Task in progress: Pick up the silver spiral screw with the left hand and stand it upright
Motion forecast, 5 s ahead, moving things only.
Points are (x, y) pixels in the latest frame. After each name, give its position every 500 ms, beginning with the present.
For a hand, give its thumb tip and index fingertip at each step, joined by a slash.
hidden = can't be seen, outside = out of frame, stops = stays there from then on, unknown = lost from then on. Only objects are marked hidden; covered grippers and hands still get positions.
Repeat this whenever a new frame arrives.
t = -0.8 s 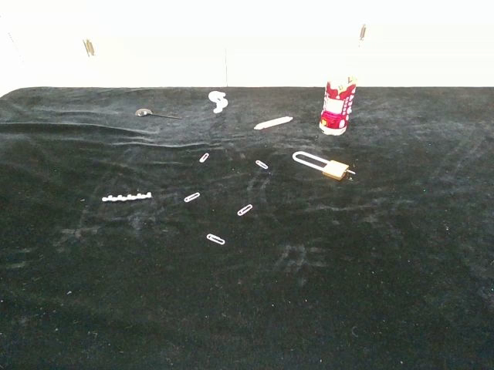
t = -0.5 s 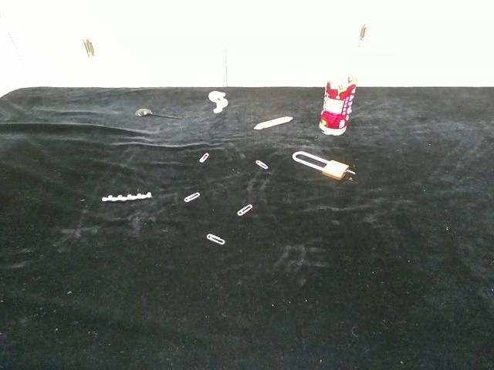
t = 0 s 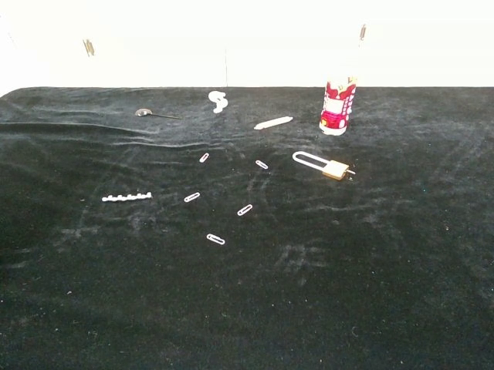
silver spiral screw: (127, 197) (127, 197) (127, 197) (127, 197) (127, 197) (126, 195) (132, 192) (140, 189) (145, 182) (155, 171) (174, 171)
left robot hand: outside (50, 212)/(52, 198) (90, 205)/(91, 196) (114, 201)/(115, 193) (113, 200)/(113, 192) (110, 198)/(107, 193) (113, 191)/(111, 187) (121, 181)/(120, 176) (130, 169)/(130, 164) (144, 156)/(143, 150) (165, 154)/(164, 150)

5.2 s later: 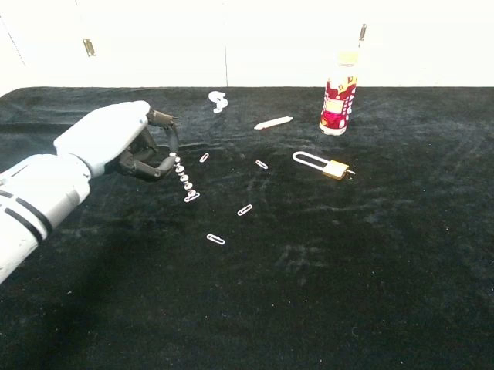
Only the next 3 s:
silver spiral screw: (183, 174) (185, 174) (176, 156) (118, 126) (119, 130) (137, 180) (137, 180)
pale paper clip: (192, 197) (192, 196) (184, 177) (128, 150) (126, 134) (137, 169) (137, 169)
left robot hand: (174, 157)/(174, 153) (178, 157)/(177, 153) (169, 140)/(169, 134) (110, 106)/(108, 101) (110, 121)/(103, 96) (98, 126)/(98, 65) outside

